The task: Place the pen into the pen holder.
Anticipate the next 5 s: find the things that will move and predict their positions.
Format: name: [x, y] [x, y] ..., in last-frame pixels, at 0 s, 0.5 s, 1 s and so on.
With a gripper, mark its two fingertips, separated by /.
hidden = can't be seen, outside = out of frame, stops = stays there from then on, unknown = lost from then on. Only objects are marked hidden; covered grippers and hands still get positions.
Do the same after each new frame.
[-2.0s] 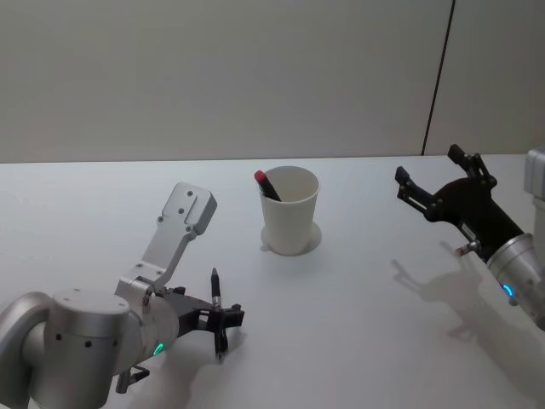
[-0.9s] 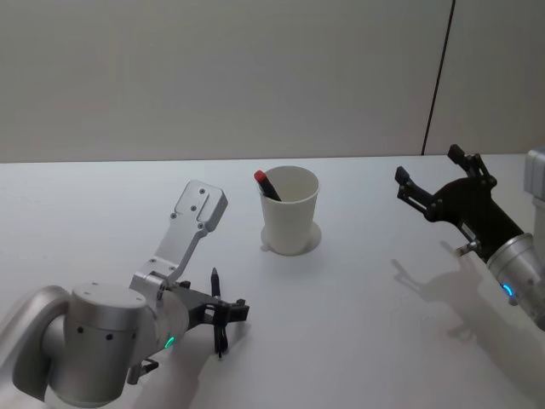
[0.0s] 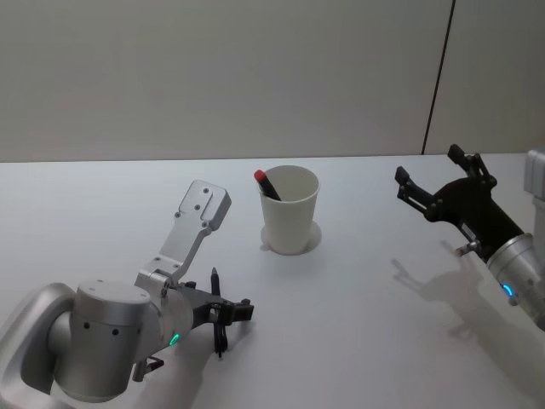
black pen with silver tip: [218, 313] [218, 313] [218, 313] [218, 313] [218, 314] [218, 314] [213, 314] [205, 301] [197, 284] [193, 260] [194, 238]
robot's left gripper: [192, 297]/[242, 315] [193, 299]/[243, 317] [193, 302]/[244, 320] [194, 304]/[244, 323] [194, 309]/[244, 327] [193, 311]/[244, 329] [188, 309]/[239, 327] [180, 295]/[232, 315] [172, 278]/[224, 300] [165, 255]/[217, 280] [162, 235]/[215, 263]

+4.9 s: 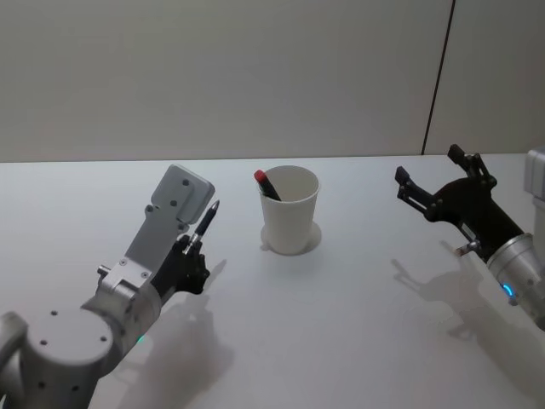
black pen with silver tip: [193, 241] [196, 224] [206, 214] [213, 205] [225, 193] [244, 186] [262, 185] [278, 186] [290, 184] [302, 183] [311, 179]
robot's left gripper: [163, 238]/[216, 266] [164, 221]/[218, 253] [174, 212]/[227, 247] [182, 201]/[232, 240] [195, 186]/[243, 229] [218, 177]/[262, 224] [236, 174]/[275, 223] [254, 173]/[289, 224] [270, 172]/[303, 223] [281, 169]/[312, 220] [290, 165]/[322, 214]

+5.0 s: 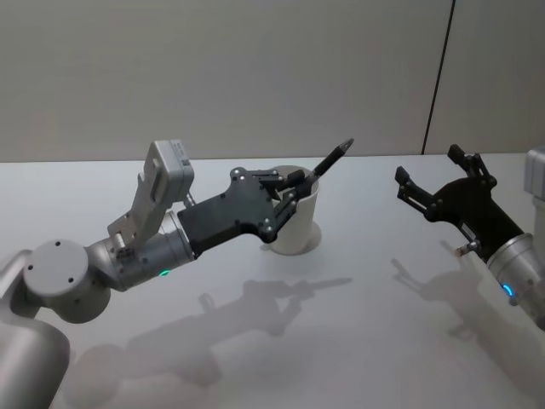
black pen with silver tip: [311, 179] [324, 175] [336, 174] [343, 176] stops
robot's left gripper: [290, 165]/[322, 214] [304, 161]/[336, 210] [316, 161]/[347, 210] [323, 163]/[354, 213] [326, 164]/[356, 213] [337, 186]/[341, 193] stops
robot's right gripper: [401, 182]/[452, 160] [401, 182]/[452, 160] [401, 182]/[452, 160] [401, 182]/[452, 160] [401, 182]/[452, 160] [403, 182]/[454, 160] [405, 185]/[454, 165] [407, 187]/[453, 170] [406, 191]/[448, 176] [401, 199]/[435, 186] [396, 205]/[422, 192]

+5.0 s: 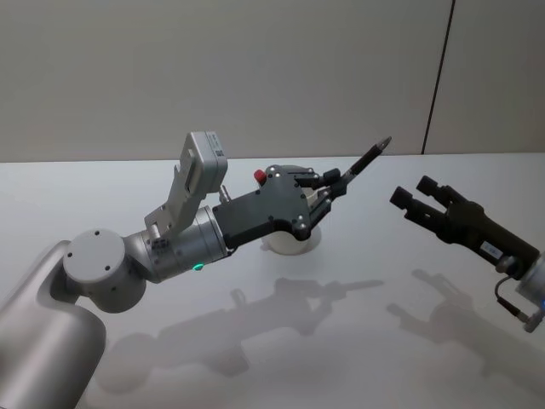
robot's right gripper: [396, 205]/[422, 192] [398, 205]/[417, 193] [399, 200]/[413, 189] [395, 199]/[409, 187] [390, 198]/[405, 184] [384, 190]/[402, 176] [375, 185]/[394, 171] [361, 188]/[380, 173] [352, 185]/[372, 170] [348, 178]/[369, 165] [345, 175]/[366, 162]

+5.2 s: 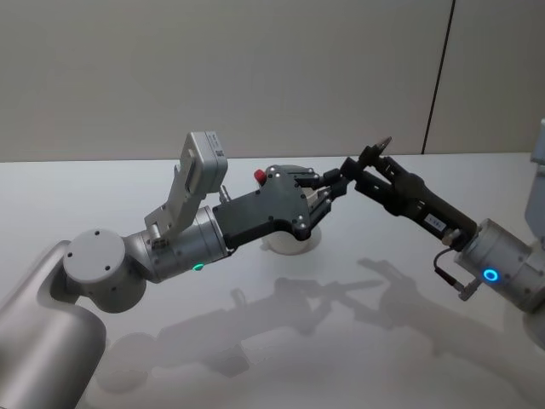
black pen with silver tip: [347, 177] [347, 177] [347, 177] [348, 177] [349, 177] [351, 175] [353, 173] [354, 172] [360, 166] [367, 161] [367, 149]
robot's left gripper: [337, 186]/[341, 193] [337, 186]/[341, 193] [337, 186]/[341, 193] [337, 186]/[341, 193] [337, 186]/[341, 193] [337, 186]/[341, 192] [337, 185]/[342, 193] [333, 173]/[352, 203] [327, 164]/[357, 214] stops
robot's right gripper: [344, 175]/[364, 162] [344, 176]/[364, 163] [345, 174]/[364, 162] [350, 169]/[360, 162] [359, 166]/[361, 164] [362, 163]/[364, 162] [364, 161]/[366, 160] [364, 161]/[367, 159] [368, 159]/[371, 157] [378, 151]/[381, 149] [383, 134]/[386, 132]

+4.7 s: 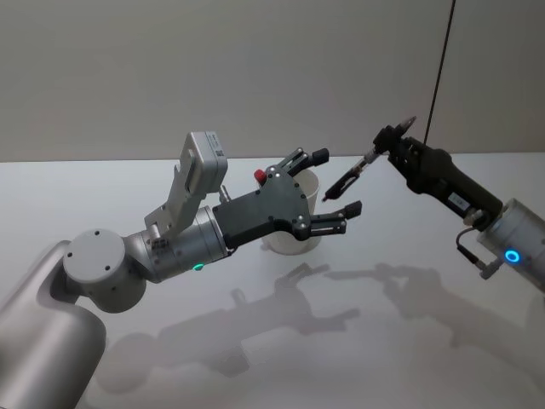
black pen with silver tip: [370, 158] [366, 143] [362, 128] [351, 127] [337, 128] [326, 131] [319, 137] [313, 143] [312, 144] [314, 142] [317, 143]
robot's right gripper: [381, 145]/[384, 143] [382, 127]/[386, 125] [372, 115]/[376, 112] [360, 112]/[364, 109] [344, 116]/[348, 113] [327, 120]/[332, 117] [316, 126]/[321, 123] [312, 134]/[316, 131] [310, 137]/[314, 134] [315, 132]/[318, 129] [317, 135]/[321, 132]

